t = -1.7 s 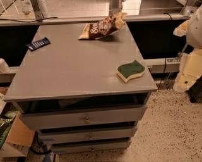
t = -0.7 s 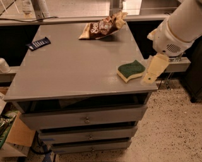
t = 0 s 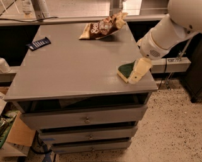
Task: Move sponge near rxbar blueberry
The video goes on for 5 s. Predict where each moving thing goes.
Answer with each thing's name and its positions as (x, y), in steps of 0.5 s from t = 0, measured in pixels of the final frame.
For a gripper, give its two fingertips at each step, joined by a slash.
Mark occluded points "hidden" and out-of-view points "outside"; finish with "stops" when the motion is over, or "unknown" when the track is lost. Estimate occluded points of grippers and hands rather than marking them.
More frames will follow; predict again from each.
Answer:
green and yellow sponge: (131, 71) (131, 71) (132, 68) (133, 64) (129, 62) (124, 61) (121, 58) (103, 43) (89, 36) (79, 34) (72, 33)
robot gripper: (131, 82)/(137, 44) (127, 85)/(132, 49) (127, 80)/(130, 53) (129, 73)/(130, 55) (125, 70)/(127, 55) (120, 68)/(122, 53) (116, 65)/(118, 50) (99, 51)/(101, 36) (84, 44)/(86, 29) (75, 42)/(77, 26) (68, 41)/(70, 26)

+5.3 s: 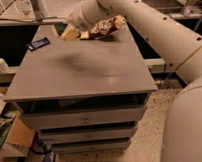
green and yellow sponge: (66, 31) (58, 34) (48, 35) (47, 39) (45, 43) (44, 46) (44, 47) (45, 47) stops
robot gripper: (62, 39)/(64, 25) (54, 41)/(56, 27) (44, 42)/(46, 29) (43, 46)/(45, 32) (42, 49)/(43, 36) (41, 52)/(42, 39) (41, 53)/(42, 40) (42, 55)/(42, 36) (45, 59)/(44, 28) (49, 56)/(50, 25) (60, 55)/(66, 24)

